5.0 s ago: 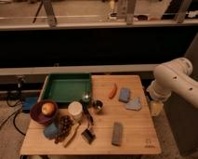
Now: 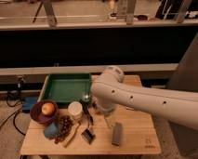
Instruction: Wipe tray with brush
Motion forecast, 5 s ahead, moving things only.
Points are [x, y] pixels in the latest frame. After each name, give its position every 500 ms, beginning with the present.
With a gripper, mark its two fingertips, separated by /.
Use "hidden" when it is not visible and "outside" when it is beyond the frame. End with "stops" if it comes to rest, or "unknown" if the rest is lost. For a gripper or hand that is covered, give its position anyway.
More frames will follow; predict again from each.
robot's right gripper: [109, 127]/[96, 105] [103, 124]/[94, 109] [99, 119]/[93, 110] [86, 110]/[85, 108] [96, 118]/[84, 108] [101, 120]/[80, 112] [99, 119]/[78, 112] [101, 116]/[83, 109] [101, 115]/[84, 107] [101, 118]/[84, 111] [101, 119]/[84, 112]

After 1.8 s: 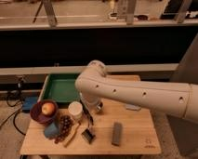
black-handled brush: [88, 123] [88, 123] [88, 123] [88, 123] [88, 123] [88, 123] [88, 123] [88, 122] [89, 120] [89, 117] [89, 115]
robot's right gripper: [91, 114]/[84, 106] [102, 120]/[82, 111] [100, 119]/[79, 112] [99, 117]/[81, 111] [102, 114]/[86, 106] [101, 117]/[84, 110] [101, 119]/[84, 111] [99, 120]/[82, 113] [97, 121]/[79, 114] [97, 121]/[77, 115] [97, 123]/[77, 117]

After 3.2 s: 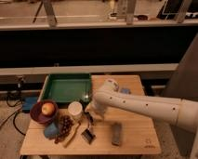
black-handled brush: [88, 123] [88, 121] [89, 119] [89, 116] [89, 114] [90, 112] [90, 110] [90, 108] [90, 105] [91, 103] [91, 101]
robot's right gripper: [101, 119]/[84, 112] [98, 120]/[81, 113] [96, 121]/[79, 115] [97, 122]/[77, 115] [96, 123]/[78, 118] [93, 123]/[80, 120] [88, 119]/[86, 118] [88, 116]/[86, 116] [89, 113]/[87, 113] [90, 109]/[88, 109] [92, 103]/[90, 102]

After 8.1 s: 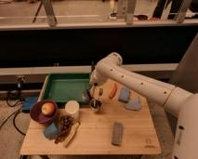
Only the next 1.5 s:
black-handled brush: [92, 83] [91, 81] [90, 80] [83, 79]
robot's right gripper: [93, 85]/[91, 85] [92, 83]/[90, 83] [91, 82]/[89, 81] [84, 81]/[83, 81]

